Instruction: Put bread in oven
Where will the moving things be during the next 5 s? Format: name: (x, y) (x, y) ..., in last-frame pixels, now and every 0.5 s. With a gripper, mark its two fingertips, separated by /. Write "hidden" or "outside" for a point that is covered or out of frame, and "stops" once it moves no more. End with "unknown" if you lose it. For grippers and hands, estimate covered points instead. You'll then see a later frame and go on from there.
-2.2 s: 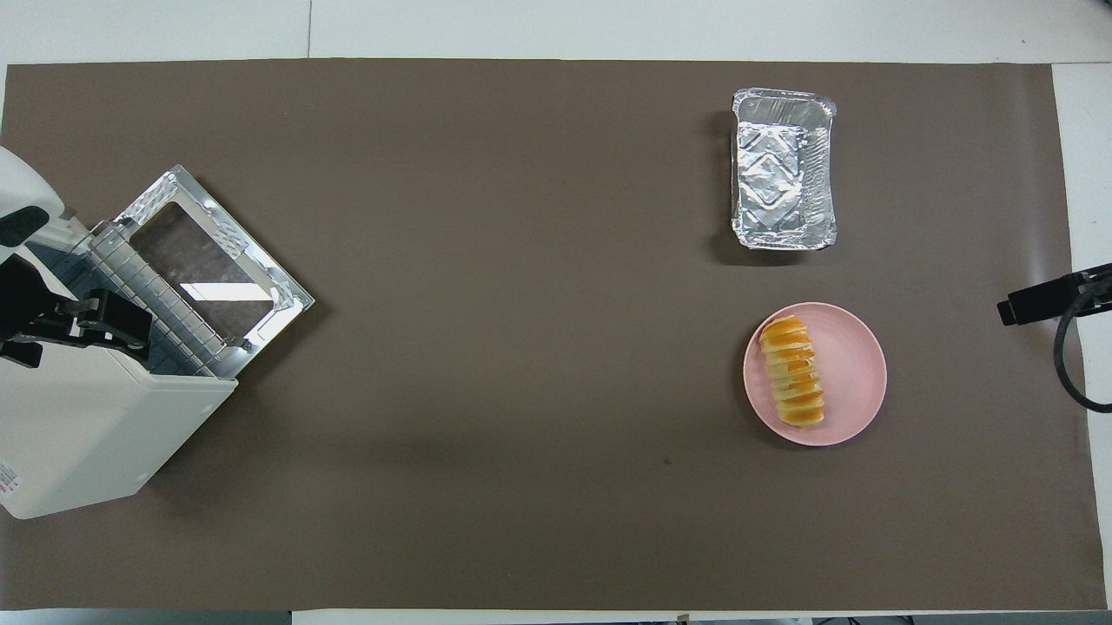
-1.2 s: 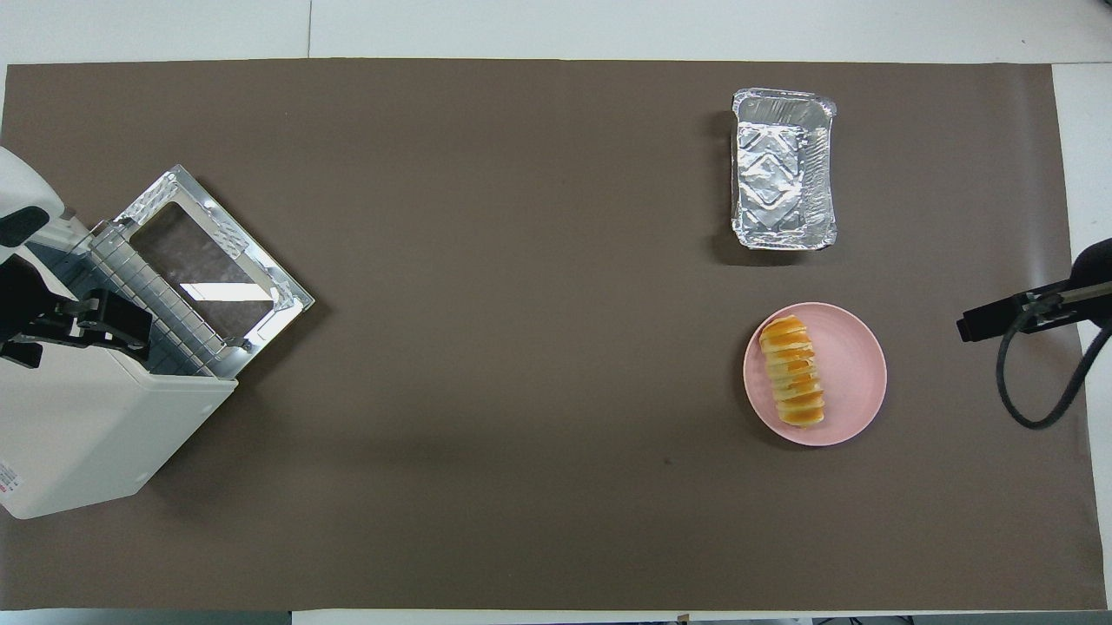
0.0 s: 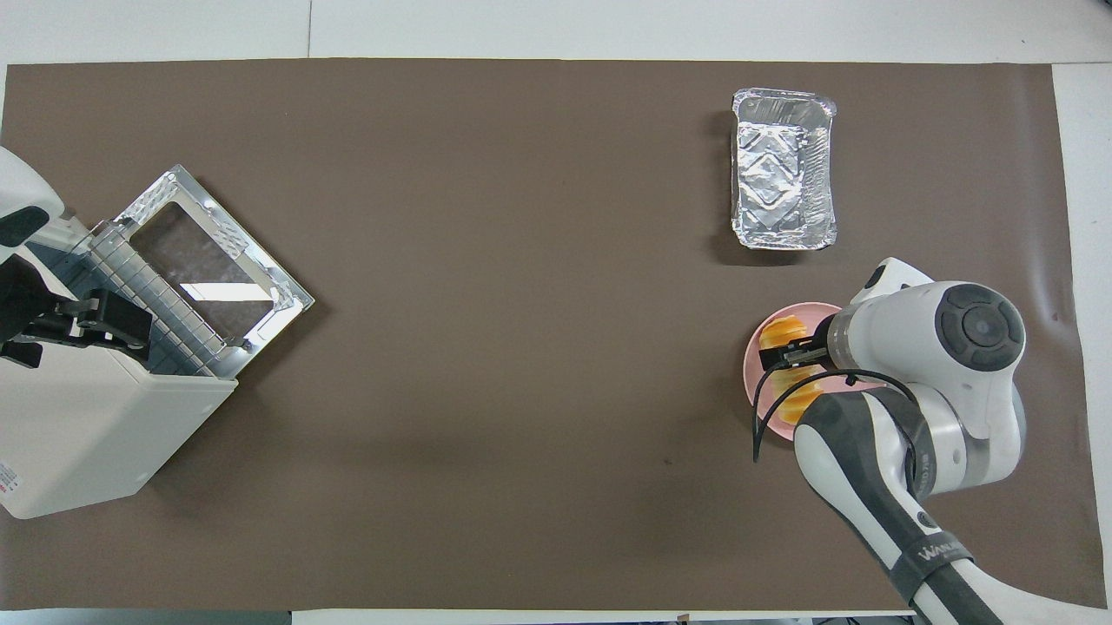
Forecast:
golden bread roll: (792, 370) (792, 370) (792, 370) (805, 338) (823, 259) (814, 194) (792, 169) stops
robot's right gripper: (832, 340)/(771, 354) (818, 341)/(761, 354) (795, 343)/(774, 348) (807, 320)/(798, 322) (823, 226)/(812, 228) (812, 156)/(803, 157) (791, 145)/(782, 146) (782, 144)/(767, 145) (813, 138)/(755, 141) (860, 131)/(798, 138) (845, 148)/(791, 156)

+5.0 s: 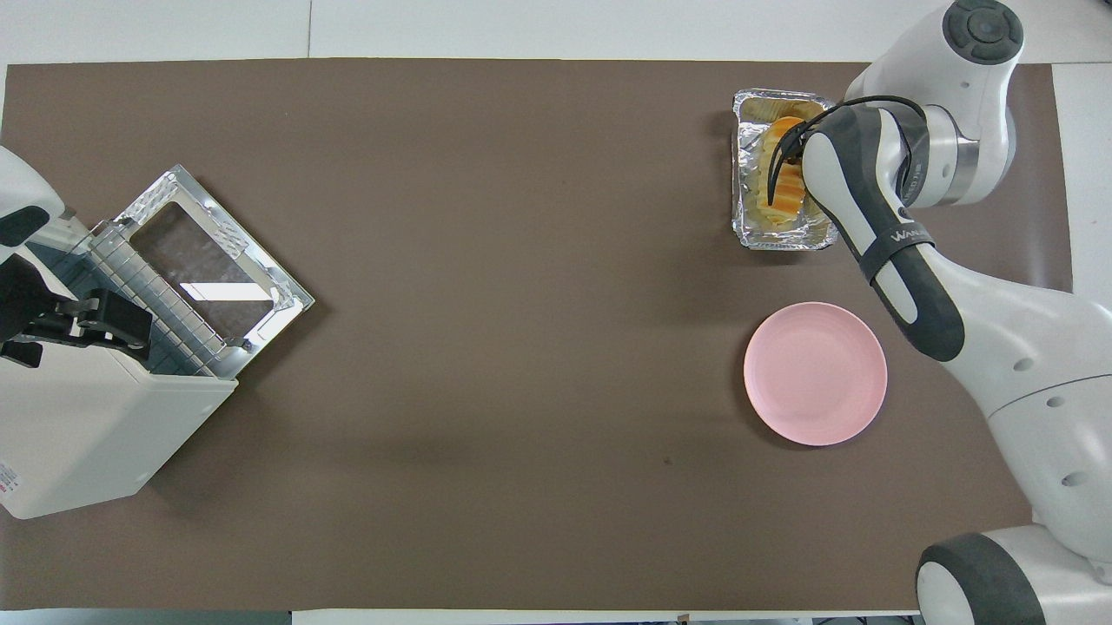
golden bread roll: (784, 167) (781, 169) (779, 175) (740, 184) (635, 193) (515, 235) (499, 274) (502, 290) stops
aluminium foil tray: (784, 168) (781, 171) (777, 178) (735, 187) (626, 196) (504, 236) (486, 277) (488, 292) stops
robot's left gripper: (137, 349)/(34, 356) (137, 349)/(34, 356) (137, 349)/(34, 356) (137, 349)/(34, 356) (137, 349)/(34, 356) (137, 349)/(34, 356) (138, 342)/(35, 349) (190, 296)/(90, 302) (421, 246)/(342, 244) (555, 266)/(490, 269) (541, 289)/(513, 291)
robot's right gripper: (844, 149)/(790, 157) (817, 156)/(805, 158) (812, 157)/(811, 158) (814, 154)/(813, 154) (670, 182)/(669, 182) (553, 219)/(552, 218) (529, 276)/(528, 276) (554, 273)/(517, 265) (674, 230)/(610, 210) (858, 206)/(789, 209) (1029, 211)/(954, 217)

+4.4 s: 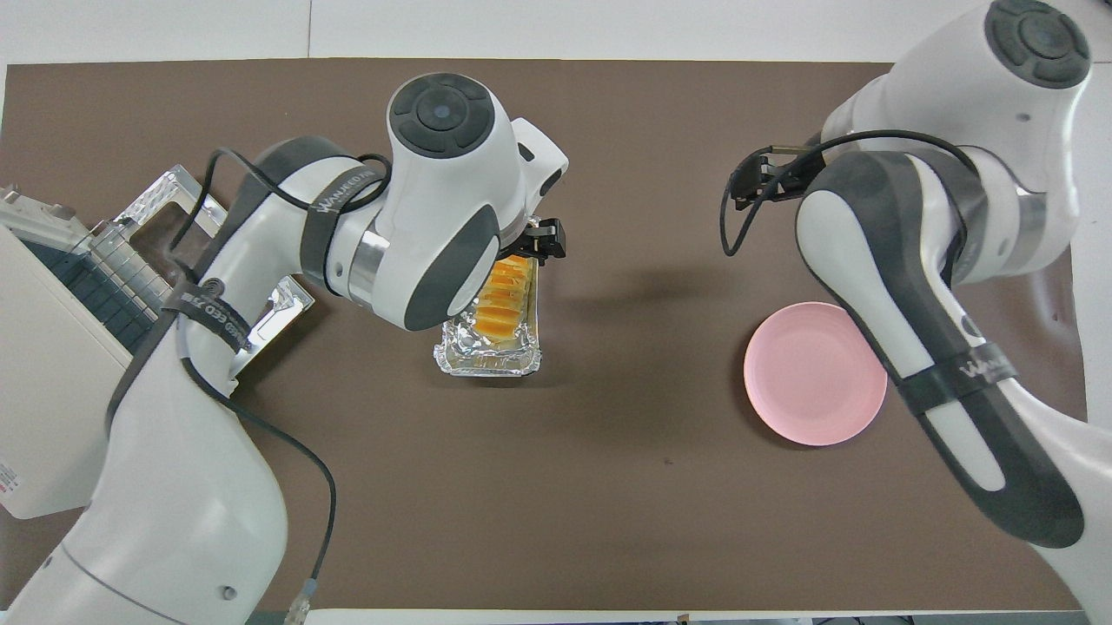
golden bread roll: (502, 290) (502, 290) (489, 282) (413, 247) (230, 225) (169, 266) (141, 298) (121, 313) (122, 312) (130, 300) (130, 300)
aluminium foil tray: (488, 292) (488, 292) (475, 285) (398, 256) (216, 240) (151, 277) (125, 299) (107, 308) (109, 307) (120, 297) (120, 297)
robot's left gripper: (538, 254)/(469, 256) (551, 286)/(505, 289) (525, 291)/(522, 292) (440, 232)/(438, 233) (245, 206)/(243, 207) (175, 247)/(173, 248) (156, 283)/(153, 284) (143, 300)/(141, 301) (165, 263)/(119, 279) (171, 197)/(92, 225) (153, 219)/(57, 234)
robot's right gripper: (809, 206)/(740, 201) (992, 208)/(921, 214) (1081, 246)/(995, 258) outside/(1027, 296) outside/(1034, 283) outside/(1055, 280) outside/(1058, 279) stops

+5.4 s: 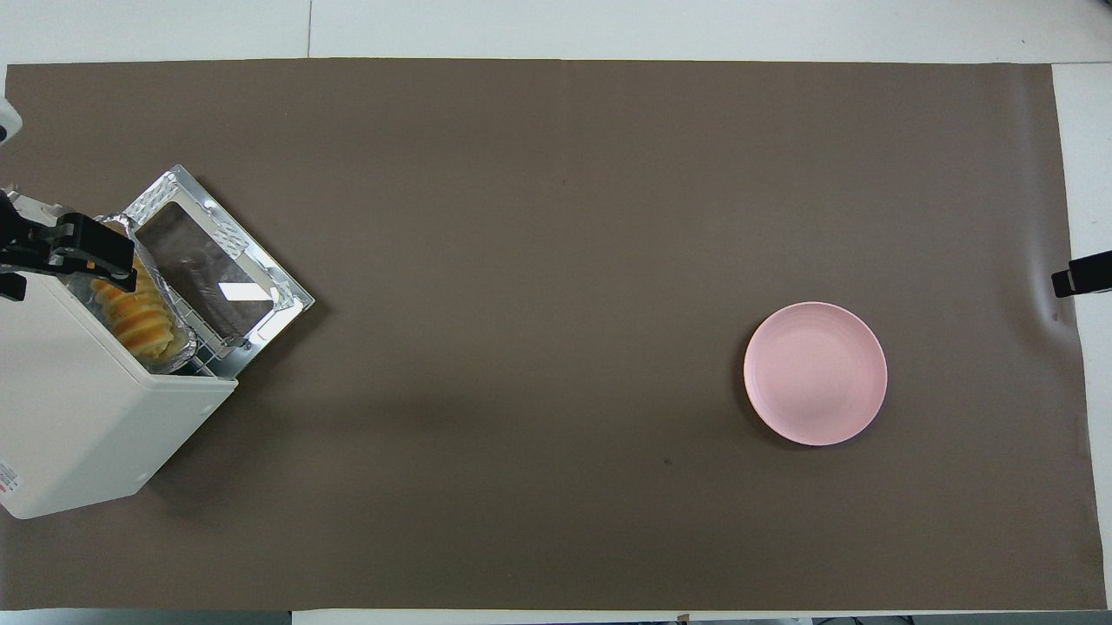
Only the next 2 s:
robot's left gripper: (122, 283)/(16, 292) (103, 320)/outside (127, 321)/(24, 323) (145, 321)/(46, 322) (158, 324)/(62, 326)

